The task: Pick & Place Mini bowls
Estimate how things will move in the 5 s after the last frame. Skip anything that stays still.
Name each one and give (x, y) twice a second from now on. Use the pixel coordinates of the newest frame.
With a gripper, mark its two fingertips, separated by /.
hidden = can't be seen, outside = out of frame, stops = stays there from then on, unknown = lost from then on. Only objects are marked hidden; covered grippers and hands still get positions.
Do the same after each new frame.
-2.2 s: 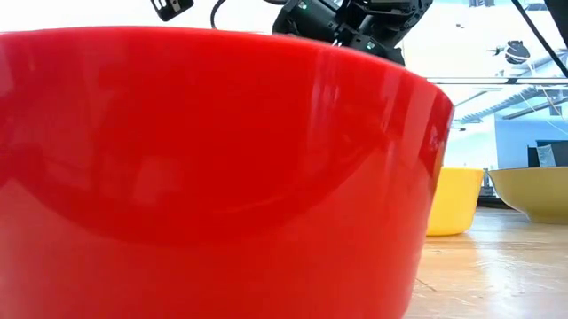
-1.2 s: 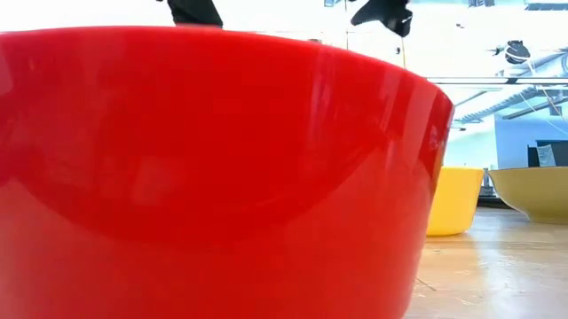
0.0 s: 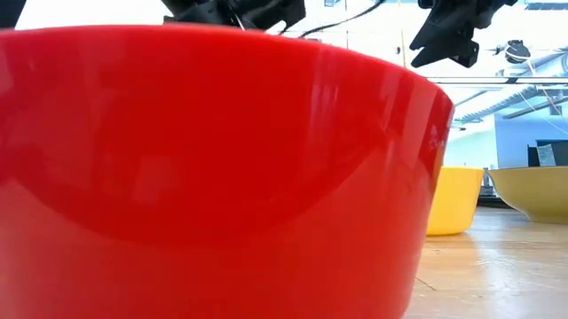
robot's left gripper: (310, 150)/(308, 152) (303, 169)/(302, 169) (300, 179)/(300, 179) (306, 75)/(306, 74) (266, 77)/(266, 77) (250, 101)/(250, 101) (246, 105)/(248, 105) (253, 91)/(256, 90) (274, 56)/(275, 48) (276, 39)/(275, 28) (275, 36)/(274, 26)
robot's right gripper: (412, 44)/(414, 57) (412, 39)/(414, 53) (411, 38)/(413, 52) (412, 39)/(413, 52) (403, 26)/(402, 39) (407, 17)/(403, 30) (406, 16)/(403, 31) (406, 16)/(402, 30) (390, 55)/(388, 66) (469, 108)/(473, 116) (497, 145)/(508, 146)

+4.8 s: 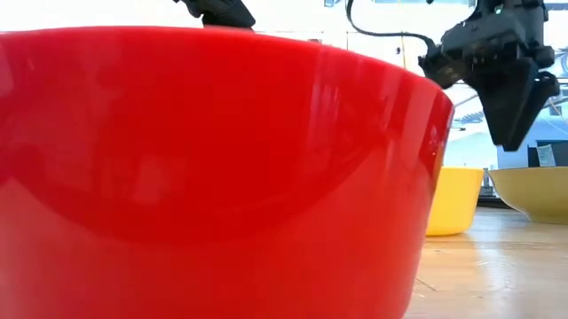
olive yellow bowl: (545, 194) (548, 194) (499, 189) (419, 183) hidden hidden hidden hidden hidden hidden hidden
robot's left gripper: (276, 36)/(275, 26) (273, 38)/(272, 27) (264, 32)/(261, 20) (257, 21)/(253, 7) (255, 17)/(250, 3) (251, 20)/(246, 5) (250, 20)/(245, 5) (253, 25)/(246, 12) (279, 65)/(272, 58) (282, 142)/(276, 140) (282, 150)/(276, 151)
robot's right gripper: (488, 125)/(497, 130) (512, 169)/(523, 167) (522, 178)/(522, 177) (384, 152)/(384, 152) (313, 160)/(314, 160) (294, 159)/(295, 159) (291, 135)/(295, 141) (361, 33)/(361, 46) (412, 15)/(411, 30) (428, 39)/(425, 54) (429, 42)/(424, 57)

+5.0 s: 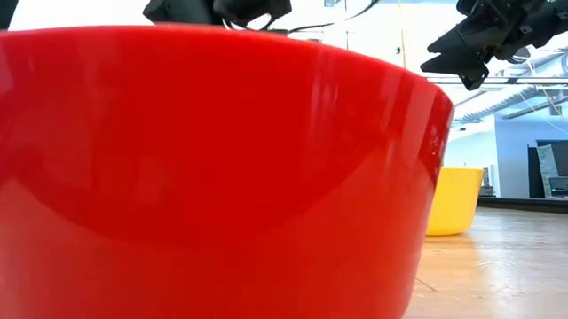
robot's left gripper: (282, 150)/(276, 151) (297, 141)/(293, 144) (290, 155)/(286, 156) (285, 163)/(281, 165) (289, 158)/(288, 158) (290, 62)/(290, 62) (226, 46)/(226, 46) (204, 77)/(204, 77) (203, 84)/(204, 84) (204, 83)/(206, 83) (230, 53)/(231, 49)
robot's right gripper: (429, 42)/(424, 57) (429, 44)/(424, 57) (433, 64)/(427, 76) (428, 61)/(422, 73) (430, 58)/(423, 71) stops

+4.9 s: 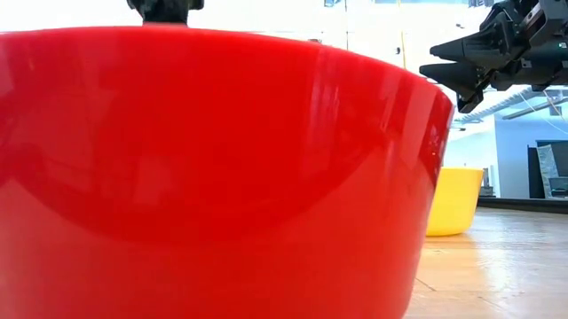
red plastic bowl: (202, 184) (202, 184) (202, 184) (202, 184) (202, 184) (249, 187) (295, 189) (332, 190) (303, 169) (279, 104) (270, 19)
robot's left gripper: (227, 64)/(227, 61) (230, 14)/(226, 7) (194, 46)/(183, 39) (154, 25)/(134, 15) outside outside (181, 72)/(83, 80) (219, 12)/(146, 18) (252, 97)/(203, 111) (219, 116)/(215, 117) outside

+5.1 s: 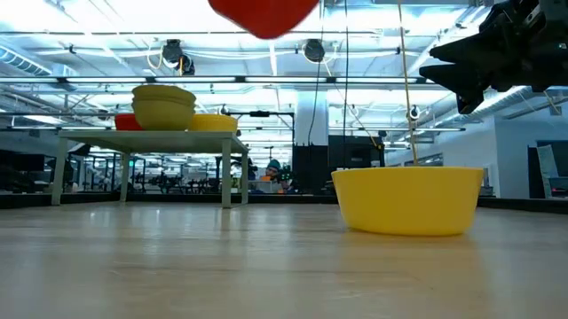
red plastic bowl: (264, 0) (201, 0) (163, 26) (164, 82) (133, 105) (127, 113) stops
robot's left gripper: outside outside (214, 21)/(214, 21) (212, 69)/(213, 69) (186, 90)/(186, 90) (181, 95)/(181, 95) (182, 96)/(182, 96) (183, 96)/(185, 96) (185, 94)/(193, 94) (226, 67)/(232, 62) (260, 36)/(261, 25)

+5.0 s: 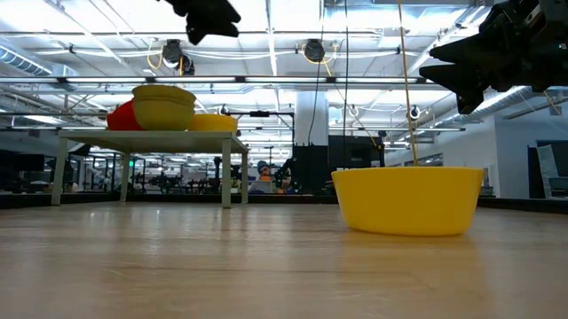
bright yellow plastic bowl: (407, 200) (407, 200) (407, 200) (407, 200) (407, 200) (388, 195) (360, 157) (319, 42) (253, 80) (211, 105) (206, 109)
robot's left gripper: (260, 36)/(261, 25) (297, 53)/(290, 44) (337, 94)/(329, 92) (361, 108)/(346, 111) (366, 140)/(351, 148) (359, 151)/(345, 159) (363, 134)/(362, 134) (337, 20)/(337, 20) (265, 68)/(266, 69) (249, 93)/(249, 93) (245, 96)/(246, 96)

